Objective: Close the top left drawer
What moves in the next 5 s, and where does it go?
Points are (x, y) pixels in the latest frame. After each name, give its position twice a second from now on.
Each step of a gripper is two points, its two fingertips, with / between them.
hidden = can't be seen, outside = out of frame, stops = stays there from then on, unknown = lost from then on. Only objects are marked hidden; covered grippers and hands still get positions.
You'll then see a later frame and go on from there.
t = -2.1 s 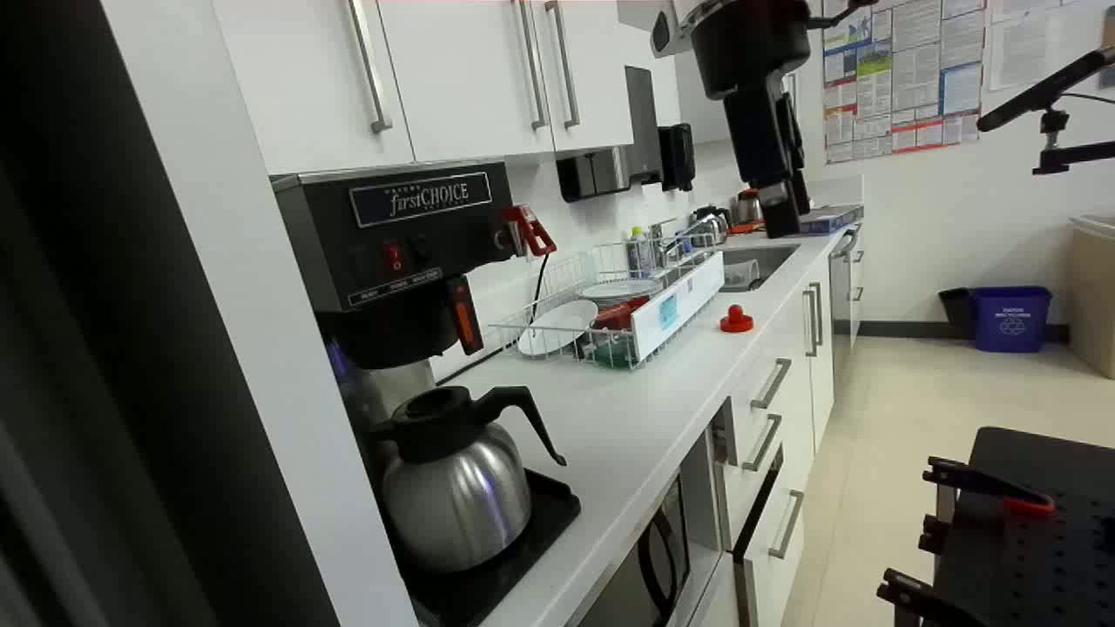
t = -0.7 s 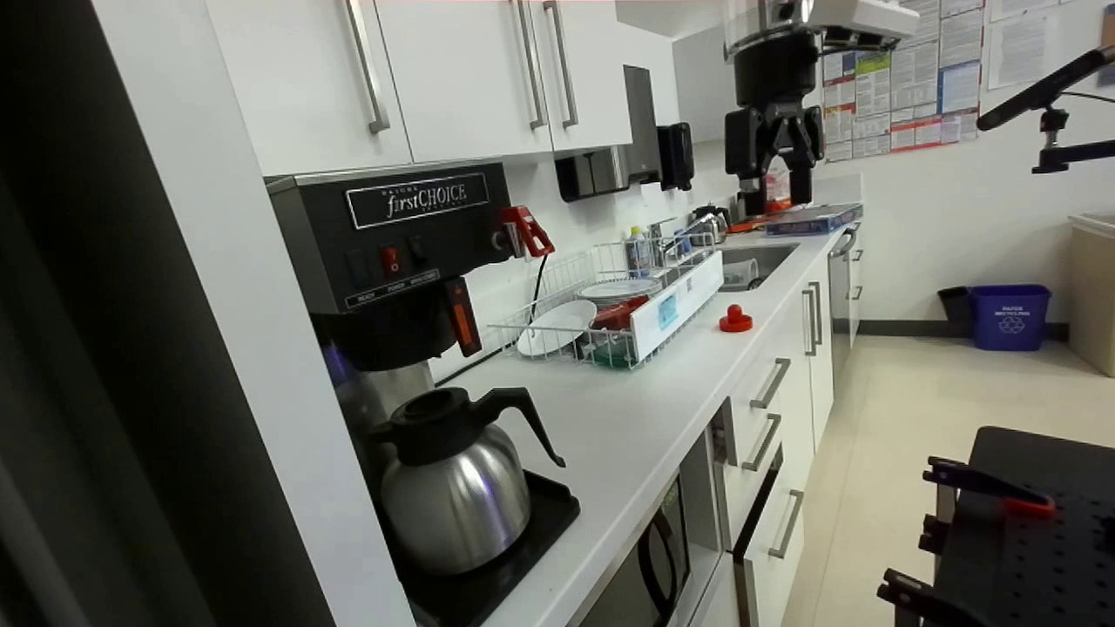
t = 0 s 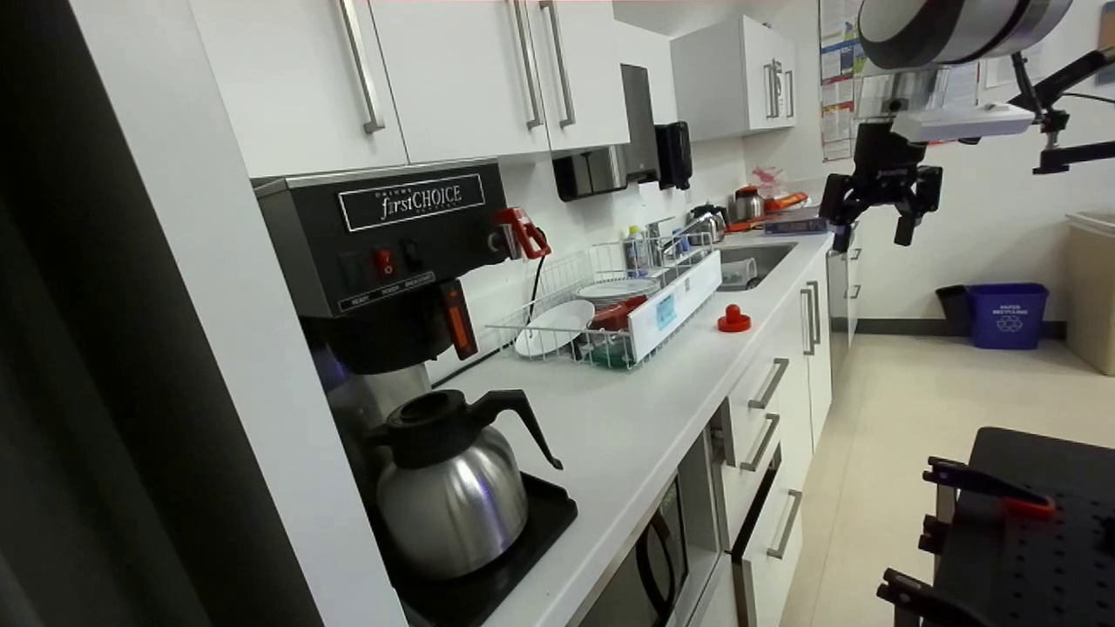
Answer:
gripper: (896, 245)/(840, 251) (896, 247)/(839, 252) (918, 281)/(860, 268) (951, 307)/(894, 282) (947, 308)/(891, 283) (920, 321)/(875, 288) (931, 366)/(890, 331) (942, 381)/(901, 345) (908, 390)/(874, 354) (887, 402)/(861, 364) (867, 402)/(845, 364)

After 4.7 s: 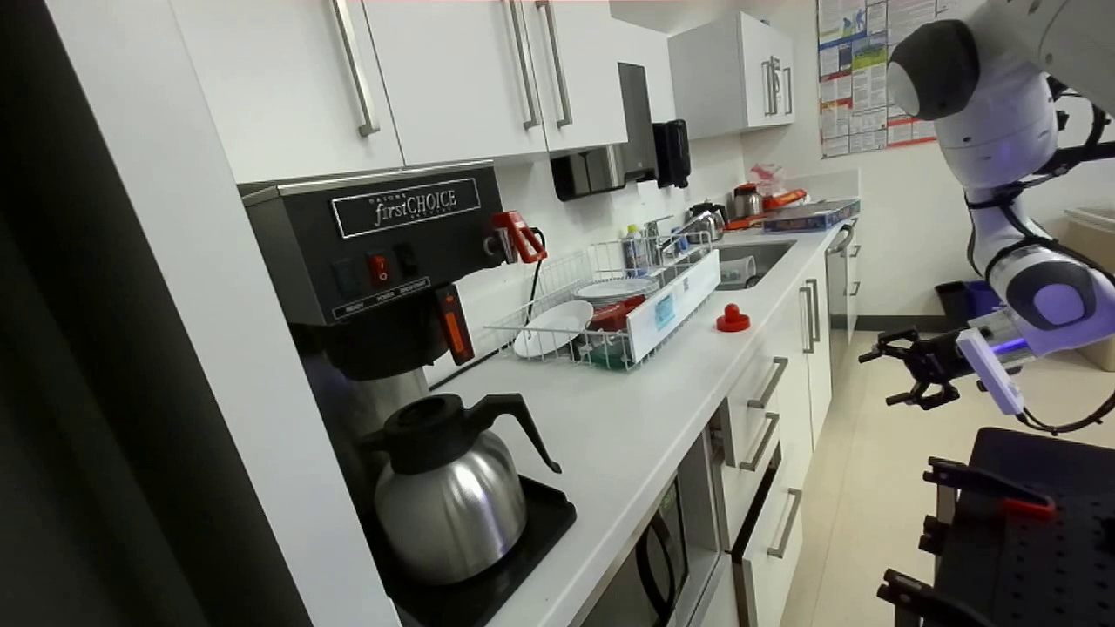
gripper: (887, 402)/(861, 364) (844, 405)/(826, 368) (822, 398)/(812, 361) (803, 390)/(796, 354) (787, 400)/(781, 364) (781, 402)/(776, 366) (774, 406)/(770, 371) (763, 401)/(760, 375) (759, 395)/(758, 389) (761, 395)/(761, 389) (779, 396)/(779, 391)

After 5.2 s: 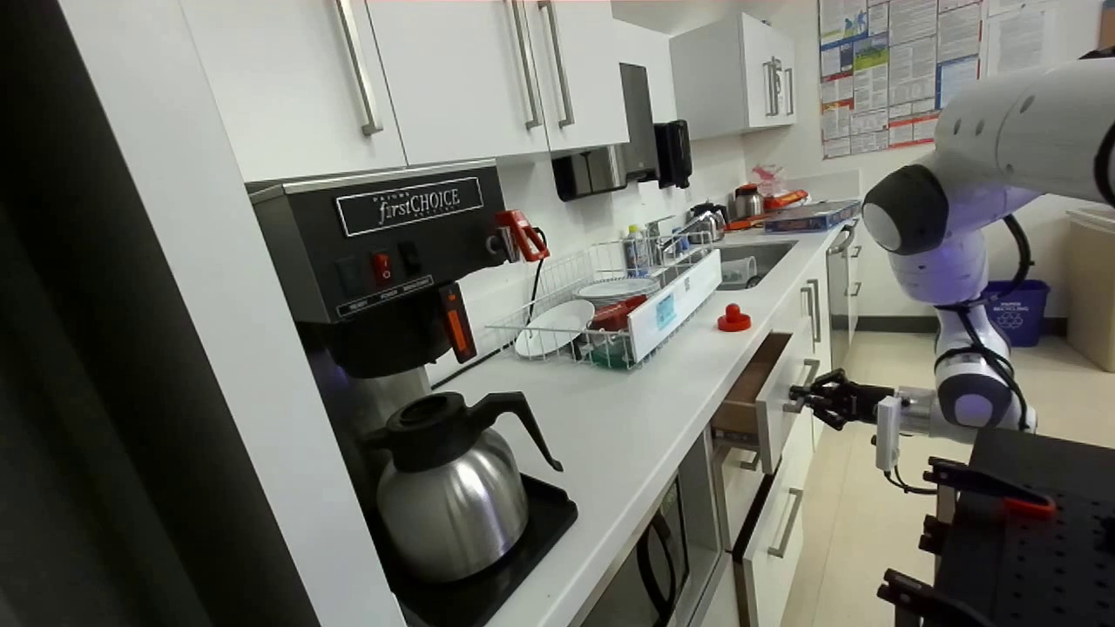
white-fronted wooden drawer: (706, 387) (748, 390) (790, 395) (814, 397) stops
gripper: (792, 398)/(792, 392) (835, 403)/(835, 397) (889, 409)/(889, 403) (914, 414)/(914, 404) (946, 425)/(944, 390) (980, 400)/(962, 360) (975, 387)/(950, 351) (977, 381)/(951, 349) (958, 343)/(926, 322) (896, 300)/(870, 291) (881, 289)/(858, 282)

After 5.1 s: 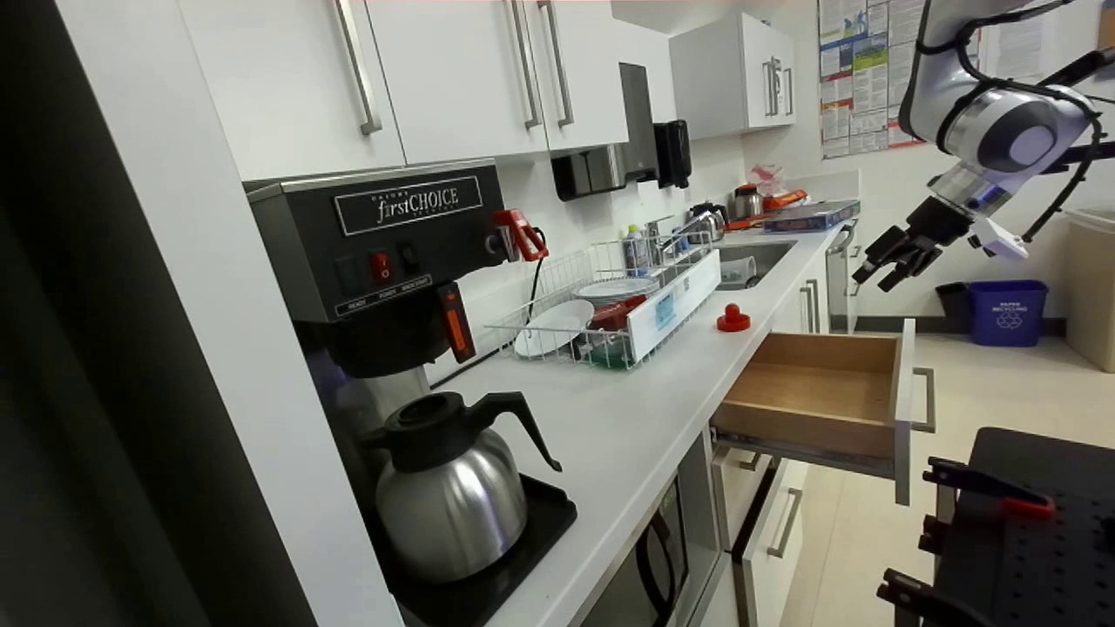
gripper: (882, 289)/(859, 283) (848, 263)/(825, 273) (800, 263)/(783, 275) (782, 277)/(765, 291) (783, 280)/(766, 294) (761, 278)/(746, 293) (749, 291)/(734, 306) (743, 297)/(729, 312) (735, 305)/(726, 318) (730, 308)/(725, 315) (736, 302)/(730, 308)

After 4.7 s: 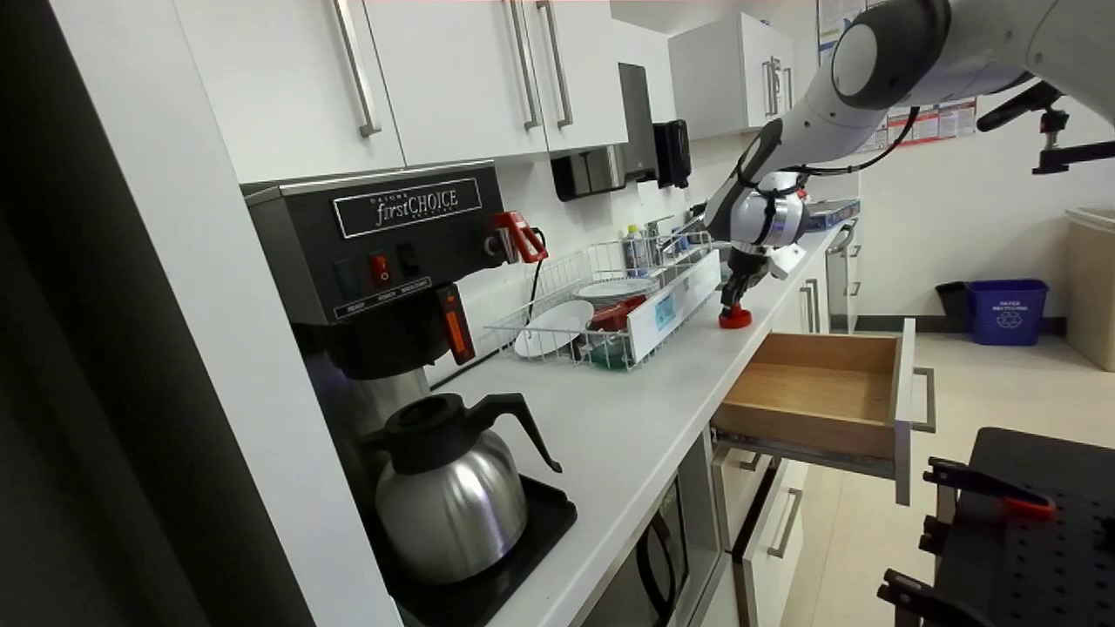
red air hockey pusher: (735, 317) (762, 320) (789, 324) (804, 336) (814, 358) (799, 393) stops
gripper: (731, 308)/(725, 315) (749, 291)/(743, 297) (784, 312)/(779, 317) (810, 338)/(806, 344) (808, 350)/(804, 356) (795, 382)/(791, 391) (791, 381)/(785, 395) (810, 343)/(799, 361) (857, 317)/(848, 330) (885, 309)/(876, 324) (917, 322)/(900, 338)

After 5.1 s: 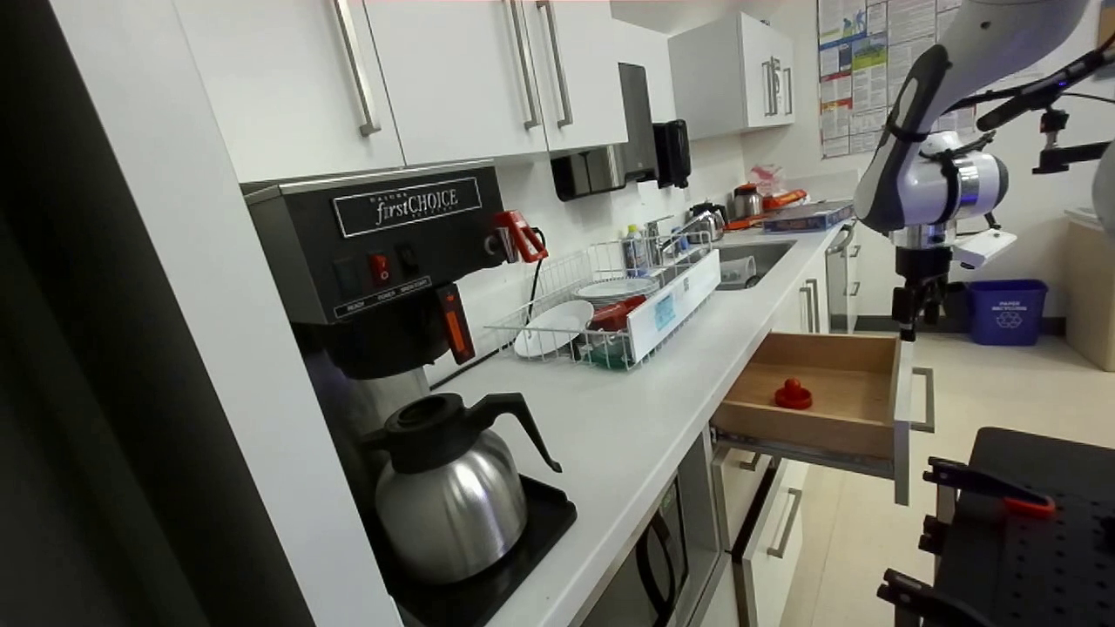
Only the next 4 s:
white-fronted wooden drawer: (817, 397) (817, 397) (817, 397) (809, 397) (772, 392) (720, 388) (685, 385) (676, 383) (676, 383)
red air hockey pusher: (793, 395) (793, 395) (793, 395) (785, 393) (753, 391) (713, 387) hidden hidden hidden
gripper: (929, 323)/(908, 339) (949, 350)/(923, 363) (926, 382)/(916, 386) (912, 398)/(911, 398) (866, 396)/(865, 396) (807, 390)/(806, 390) (765, 384)/(765, 384) (761, 376)/(761, 376) (788, 344)/(788, 344)

